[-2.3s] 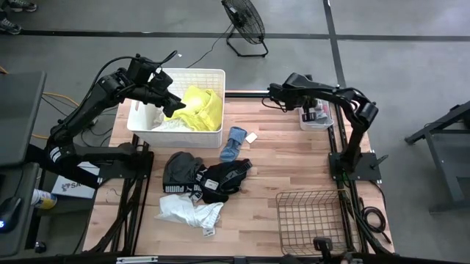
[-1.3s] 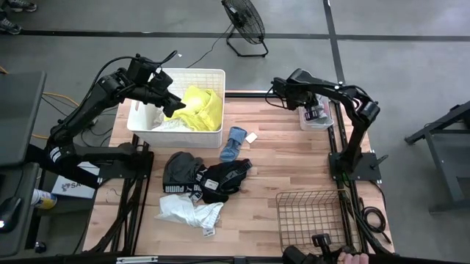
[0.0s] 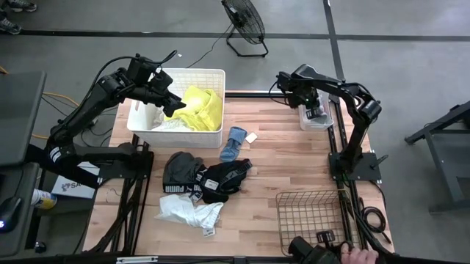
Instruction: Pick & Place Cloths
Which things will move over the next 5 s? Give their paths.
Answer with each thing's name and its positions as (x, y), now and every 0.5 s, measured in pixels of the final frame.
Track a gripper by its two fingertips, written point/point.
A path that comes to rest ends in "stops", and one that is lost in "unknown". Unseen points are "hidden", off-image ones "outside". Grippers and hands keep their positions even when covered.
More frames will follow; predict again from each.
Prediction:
robot's right gripper: (318, 104)/(317, 101) (315, 110)/(318, 102) (317, 106)/(320, 104) (328, 111)/(328, 111) (321, 119)/(321, 119) (320, 112)/(320, 112) (326, 109)/(326, 109) (332, 116)/(332, 116) (316, 120)/(316, 120) (317, 117)/(317, 117) (316, 111)/(321, 113)

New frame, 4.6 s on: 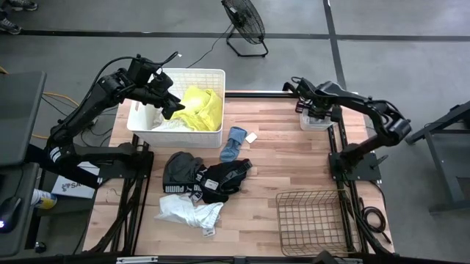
robot's left gripper: (180, 101)/(185, 107) (180, 101)/(185, 107) (190, 110)/(192, 118) (204, 129)/(205, 139) (221, 164)/(218, 174) (231, 159)/(227, 168) (230, 150)/(228, 158) (229, 148)/(227, 157) (227, 153)/(226, 159) (229, 155)/(229, 155) (245, 142)/(245, 142)
robot's right gripper: (317, 116)/(317, 116) (315, 110)/(322, 112) (309, 104)/(319, 107) (306, 107)/(316, 108) (303, 114)/(312, 111) stops

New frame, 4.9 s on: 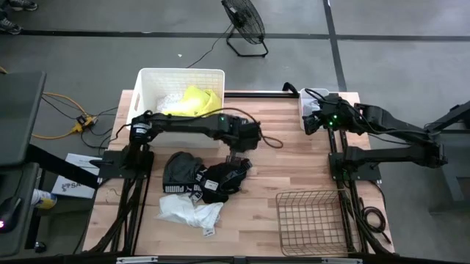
blue sock: hidden (248, 139) (258, 142) (267, 130) (264, 128) (263, 128) (272, 119) (283, 109) (292, 101) hidden (314, 106)
robot's left gripper: (242, 146)/(242, 146) (249, 134)/(249, 134) (257, 127)/(257, 127) (264, 117)/(264, 117) (266, 115)/(266, 115) (266, 113)/(266, 113) (266, 112)/(266, 116) (247, 93)/(249, 110) (213, 87)/(217, 104) (210, 91)/(213, 107) (210, 93)/(213, 110)
robot's right gripper: (303, 117)/(312, 113) (298, 124)/(304, 117) (284, 130)/(286, 119) (271, 130)/(274, 118) (259, 137)/(262, 126) (260, 131)/(262, 126) (260, 132)/(260, 132) (267, 127)/(267, 127) (297, 111)/(297, 111) (316, 97)/(317, 97) (320, 94)/(320, 94)

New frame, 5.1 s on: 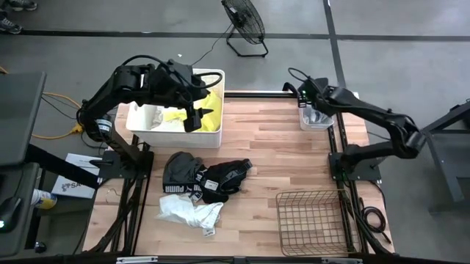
robot's left gripper: (209, 94)/(213, 110) (209, 98)/(211, 115) (208, 99)/(210, 115) (207, 99)/(209, 116) (206, 100)/(208, 116) (206, 100)/(208, 116) (205, 101)/(206, 117) (205, 102)/(207, 118) stops
robot's right gripper: (319, 95)/(319, 95) (313, 104)/(313, 104) (310, 107)/(311, 107) (307, 105)/(314, 105) (317, 97)/(321, 97) (320, 97)/(320, 97) (312, 103)/(312, 103) (313, 100)/(313, 100) (306, 85)/(306, 85) (309, 90)/(309, 90) (310, 98)/(310, 98)

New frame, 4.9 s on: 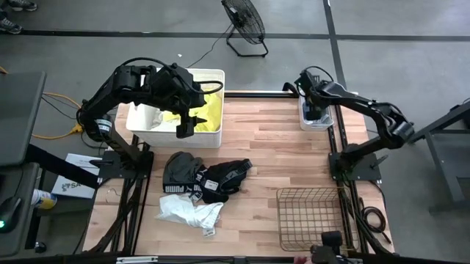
robot's left gripper: (206, 105)/(206, 121) (206, 105)/(206, 121) (205, 104)/(206, 121) (205, 104)/(206, 121) (203, 105)/(205, 122) (202, 108)/(206, 123) (198, 138)/(201, 152) (187, 163)/(192, 177) (172, 165)/(182, 175) (163, 175)/(175, 179) (163, 180)/(176, 182)
robot's right gripper: (310, 97)/(310, 97) (309, 103)/(309, 103) (305, 92)/(305, 92) (300, 96)/(302, 97) (280, 122)/(286, 119) (277, 141)/(281, 136) (278, 144)/(283, 140) (279, 149)/(282, 143) (280, 154)/(283, 148) stops

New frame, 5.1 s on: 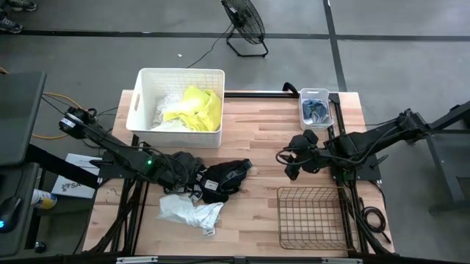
dark grey Puma underwear: (183, 175) (183, 175) (183, 174) (184, 174) (184, 174) (184, 174) (184, 174) (187, 170) (203, 160) (224, 155) (231, 153)
robot's left gripper: (166, 180)/(178, 182) (168, 180)/(182, 181) (170, 172)/(187, 172) (174, 171)/(190, 168) (170, 173)/(186, 172) (172, 176)/(178, 176) (176, 174)/(177, 174) (180, 169)/(181, 170) (198, 159)/(199, 159) (223, 152)/(223, 153) (230, 151)/(230, 152)
robot's right gripper: (280, 155)/(283, 149) (280, 155)/(283, 149) (280, 155)/(283, 149) (280, 155)/(283, 149) (280, 155)/(283, 149) (280, 155)/(283, 149) (280, 155)/(283, 150) (280, 156)/(283, 151) (280, 157)/(283, 151) (275, 158)/(277, 152) (268, 166)/(270, 151)

